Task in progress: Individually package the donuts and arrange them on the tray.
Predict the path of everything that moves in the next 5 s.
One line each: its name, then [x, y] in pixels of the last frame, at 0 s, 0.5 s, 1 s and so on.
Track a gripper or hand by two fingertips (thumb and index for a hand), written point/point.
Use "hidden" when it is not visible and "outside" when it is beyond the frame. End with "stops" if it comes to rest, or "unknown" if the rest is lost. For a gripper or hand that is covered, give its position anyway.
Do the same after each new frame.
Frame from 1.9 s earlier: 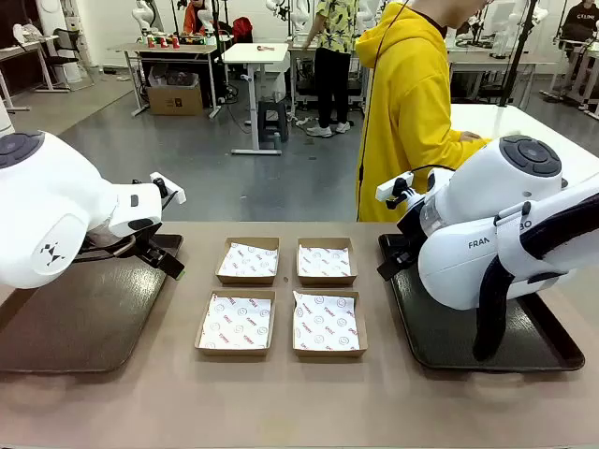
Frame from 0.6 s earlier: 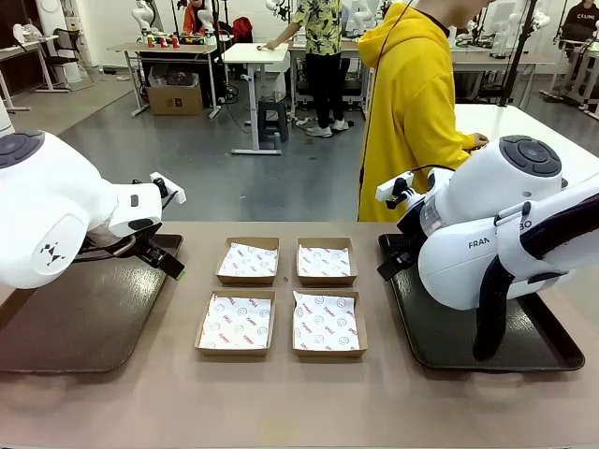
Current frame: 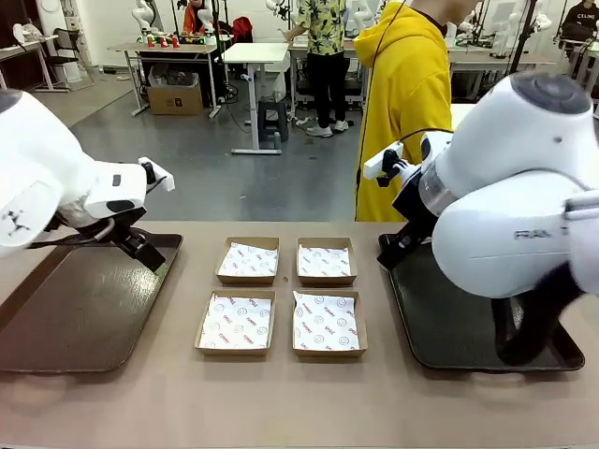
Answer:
small black serving tray: hidden hidden [453, 152] [439, 160] [383, 162] [326, 165] [311, 173] [296, 182] [284, 192] [279, 198] [283, 194]
chocolate donut with sprinkles: hidden hidden hidden hidden hidden [347, 166] [334, 175] [321, 184] [311, 193] [306, 200] [310, 196]
chocolate donut with white drizzle: hidden hidden hidden [436, 163] [375, 162] [310, 163] [292, 172] [275, 180] [261, 190] [256, 198] [260, 194]
red glazed donut: hidden hidden [445, 148] [417, 152] [359, 151] [303, 150] [289, 157] [275, 163] [263, 172] [257, 178] [262, 175]
yellow glazed donut: hidden hidden [446, 138] [439, 145] [390, 148] [341, 151] [331, 158] [321, 166] [312, 174] [307, 179] [311, 176]
hand on the left: outside outside [436, 155]/[432, 166] [410, 163]/[405, 171] [343, 160]/[336, 167] [276, 156]/[268, 164] [258, 162]/[248, 170] [240, 167]/[228, 175] [225, 176]/[212, 184] [218, 184]/[206, 192] [224, 181]/[211, 189]
hand on the right: outside outside outside [461, 144]/[470, 144] [416, 152]/[426, 153] [370, 161]/[380, 165] [362, 168]/[373, 174] [355, 176]/[366, 183] [347, 184]/[359, 191] [342, 189]/[355, 195] [344, 188]/[357, 194]
robot's left gripper: [160, 270]/[130, 247] [136, 263]/[107, 236] [140, 266]/[112, 241] [111, 203]/[103, 211] [42, 212]/[54, 243] [6, 231]/[26, 267] [2, 235]/[22, 271] stops
robot's right gripper: [416, 237]/[385, 267] [449, 266]/[419, 304] [438, 261]/[404, 291] [443, 202]/[422, 184] [498, 227]/[512, 196] [548, 304]/[567, 277] [554, 310]/[572, 283] stops

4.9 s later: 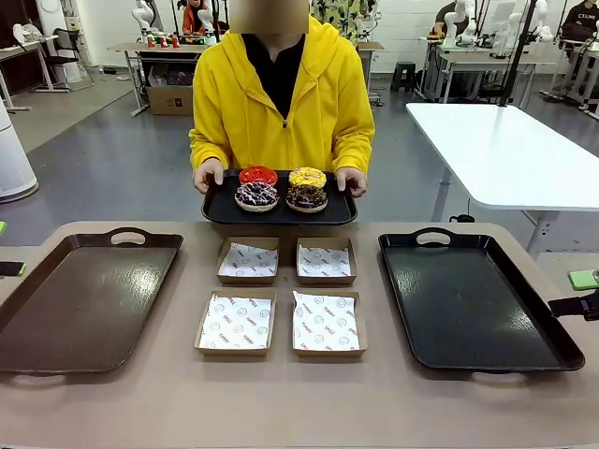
small black serving tray: [280, 196] [298, 186] [306, 178] stops
chocolate donut with sprinkles: [307, 198] [324, 186] [329, 178] stops
chocolate donut with white drizzle: [256, 196] [275, 184] [285, 175] stops
red glazed donut: [258, 177] [275, 167] [285, 160] stops
yellow glazed donut: [308, 178] [323, 169] [329, 162] stops
hand on the left: [220, 182]/[207, 191] [238, 173]/[227, 181] [248, 171]/[237, 179] stops
hand on the right: [342, 190]/[355, 195] [356, 181]/[368, 186] [362, 176]/[373, 181] [361, 175]/[372, 180] [362, 176]/[371, 180] [359, 176]/[370, 180] [360, 176]/[370, 180] [360, 176]/[370, 180] outside outside outside
robot's right gripper: [554, 310]/[572, 284] [552, 284]/[561, 253] [480, 233]/[454, 203] [419, 266]/[375, 253] [411, 280]/[363, 277] [411, 279]/[364, 276] [410, 280]/[363, 277] [393, 304]/[344, 301] [382, 307]/[334, 304] [383, 308]/[335, 305] [381, 322]/[335, 317]

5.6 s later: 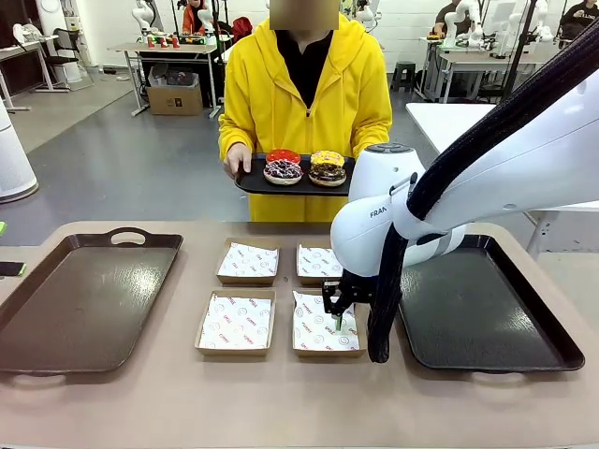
paper-lined cardboard box: [329, 324] [324, 324] [326, 322] [335, 293] [341, 219] [339, 203] stops
chocolate donut with sprinkles: [328, 175] [328, 175] [327, 175] [323, 171] [323, 171] [318, 169] [319, 164] [315, 148] [323, 166] [332, 195] [336, 201]
hand on the left: [248, 171]/[235, 177] [248, 171]/[235, 177] [246, 171]/[234, 177] [243, 167]/[230, 174] [233, 161]/[226, 174] [291, 163]/[308, 155] [300, 166]/[325, 158] [298, 155]/[331, 146] [289, 174]/[330, 171] [278, 181]/[324, 173] [254, 172]/[285, 164]
robot's right gripper: [359, 332]/[348, 331] [359, 330]/[350, 329] [357, 329]/[356, 329] [372, 293]/[371, 293] [376, 215]/[376, 215] [371, 200]/[370, 200] stops

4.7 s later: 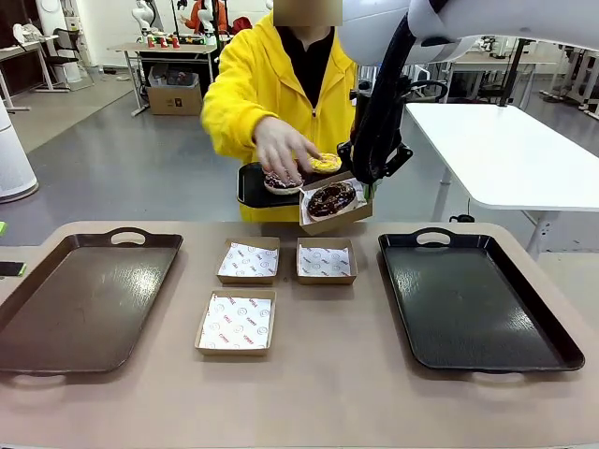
paper-lined cardboard box: [336, 203] [342, 202] [348, 201] [409, 235] [471, 268] [464, 275] [462, 276] [462, 276] [462, 278] [459, 292] [457, 307]
small black serving tray: [305, 184] [292, 183] [278, 181] [285, 181] [291, 181] [307, 177] stops
chocolate donut with sprinkles: [332, 201] [338, 201] [343, 200] [402, 234] [461, 268] [455, 276] [453, 277] [453, 277] [452, 279] [450, 293] [448, 308]
chocolate donut with white drizzle: [284, 181] [270, 180] [256, 178] [262, 178] [269, 179] [285, 175] stops
red glazed donut: [282, 165] [269, 165] [256, 165] [262, 165] [268, 165] [283, 160] stops
yellow glazed donut: [324, 163] [313, 164] [302, 166] [308, 166] [314, 166] [328, 162] stops
hand on the left: [271, 171]/[319, 157] [243, 172]/[263, 168] [215, 173]/[206, 179] [221, 173]/[212, 179] [226, 172]/[217, 179] [242, 166]/[235, 175] [246, 164]/[239, 173] stops
hand on the right: outside outside [341, 173]/[351, 178] [348, 174]/[357, 179] [356, 174]/[362, 181] [368, 168]/[375, 175] stops
robot's left gripper: [3, 235]/[22, 271] [3, 235]/[22, 271] [20, 233]/[33, 269] [104, 225]/[82, 255] [171, 272]/[129, 276] [202, 296]/[158, 292] [216, 299]/[172, 295] [214, 298]/[170, 294] [214, 300]/[170, 297] [216, 315]/[169, 315] [225, 320]/[178, 319]
robot's right gripper: [369, 197]/[368, 197] [369, 197]/[368, 197] [384, 195]/[383, 195] [479, 219]/[478, 219] [508, 264]/[508, 264] [498, 274]/[498, 274] [497, 275]/[496, 275] [497, 275]/[496, 275] [497, 275]/[496, 275] [493, 291]/[492, 291] [490, 306]/[489, 305]

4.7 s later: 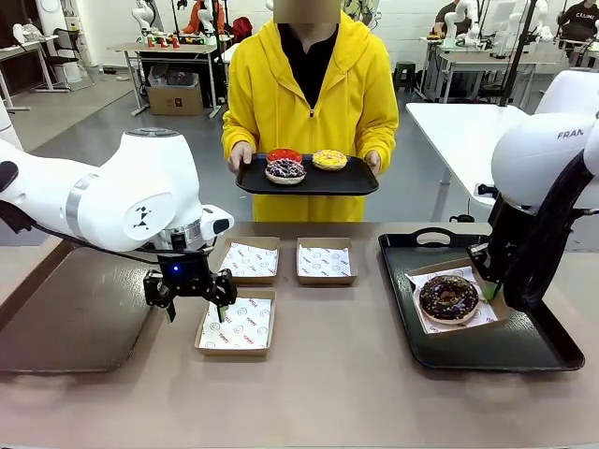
paper-lined cardboard box: [458, 298] [456, 312] [456, 319] [457, 324] [457, 327] stops
paper-lined cardboard box: [236, 323] [236, 323] [236, 323] [236, 323] [236, 323] [236, 322] [238, 315] [244, 269] [255, 227] [263, 217] [267, 217]
small black serving tray: [307, 174] [306, 174] [307, 172] [307, 170] [307, 170] [306, 171] [305, 169] [305, 164] [306, 160] stops
chocolate donut with sprinkles: [449, 299] [447, 314] [447, 320] [448, 326] [449, 329] stops
chocolate donut with white drizzle: [285, 171] [285, 171] [285, 169] [285, 167] [285, 167] [284, 168] [283, 167] [282, 161] [283, 155] [284, 148] [286, 139]
red glazed donut: [285, 157] [284, 156] [284, 155] [284, 154] [283, 153] [283, 154] [282, 152] [282, 148] stops
yellow glazed donut: [329, 159] [328, 159] [329, 158] [329, 156] [328, 156] [328, 157] [328, 155] [328, 150] stops
hand on the left: [247, 163]/[237, 172] [250, 163]/[237, 171] [251, 162]/[237, 170] [252, 161]/[238, 169] [252, 161]/[237, 168] [251, 162]/[236, 169] [251, 160]/[235, 167] [251, 152]/[235, 161] [253, 138]/[239, 151] [258, 132]/[259, 143] [265, 133]/[287, 135]
hand on the right: [369, 166]/[376, 174] [368, 166]/[375, 174] [368, 165]/[375, 172] [367, 163]/[375, 170] [367, 163]/[374, 170] [366, 164]/[373, 171] [365, 162]/[373, 170] [363, 153]/[373, 165] [363, 148]/[374, 162] stops
robot's left gripper: [221, 319]/[174, 319] [226, 321]/[179, 318] [227, 322]/[182, 319] [223, 324]/[192, 323] [218, 324]/[201, 324] [211, 323]/[208, 323] [211, 319]/[211, 319] [211, 262]/[210, 262] [227, 221]/[227, 221] [238, 210]/[238, 211] [240, 211]/[239, 211]
robot's right gripper: [492, 296]/[491, 296] [489, 312]/[489, 312] [490, 321]/[489, 321] [493, 319]/[484, 318] [503, 319]/[475, 317] [512, 316]/[467, 313] [514, 310]/[466, 304] [570, 274]/[537, 246] outside outside outside

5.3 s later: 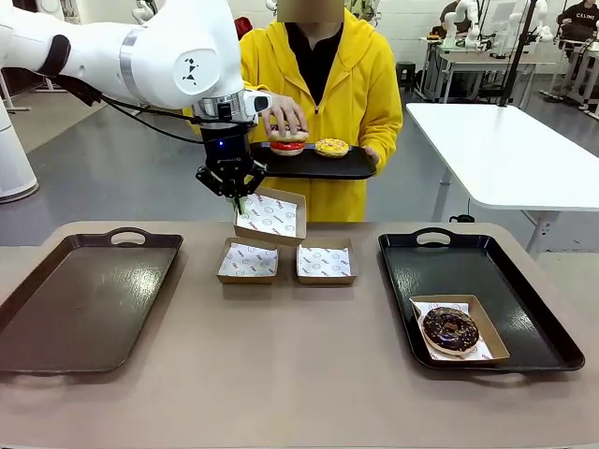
paper-lined cardboard box: [270, 217] [270, 218] [270, 219] [270, 220] [269, 220] [248, 224] [196, 235] [150, 254] [129, 264] [122, 267] [101, 272]
small black serving tray: [309, 161] [313, 163] [315, 164] [311, 165] [299, 168] [290, 170] [289, 170] [296, 170] [302, 168] stops
chocolate donut with white drizzle: [287, 134] [287, 186] [277, 217] [276, 221] [276, 221] [255, 226] [204, 240] [160, 260] [139, 270] [132, 273] [112, 279]
red glazed donut: [287, 147] [290, 148] [291, 149] [288, 151] [277, 154] [268, 156] [267, 156] [276, 155] [281, 153] stops
yellow glazed donut: [331, 148] [334, 149] [336, 150] [333, 152] [322, 155] [314, 157] [314, 156] [322, 156] [327, 155] stops
hand on the left: [269, 134]/[304, 131] [265, 186]/[306, 184] [257, 200]/[295, 203] [260, 169]/[274, 174] [246, 159]/[234, 168] [232, 163]/[220, 171] [230, 164]/[218, 172] [237, 162]/[225, 170] [242, 159]/[231, 168] stops
hand on the right: [364, 148]/[375, 163] [367, 149]/[378, 164] [370, 152]/[380, 165] [367, 154]/[377, 167] [357, 157]/[366, 169] [348, 159]/[358, 171] [347, 158]/[358, 170] [355, 157]/[365, 170] [359, 156]/[370, 169] stops
robot's left gripper: [241, 211]/[240, 211] [241, 211]/[240, 211] [241, 210]/[240, 210] [241, 211]/[240, 211] [241, 211]/[240, 211] [228, 208]/[227, 208] [167, 218]/[166, 218] [118, 246]/[118, 246] [98, 255]/[98, 255] [100, 255]/[100, 255] [88, 258]/[88, 258]
robot's right gripper: outside outside outside outside outside outside [523, 211]/[500, 176] [451, 207]/[420, 183] [437, 207]/[406, 185] [440, 207]/[409, 186] [434, 210]/[399, 194]

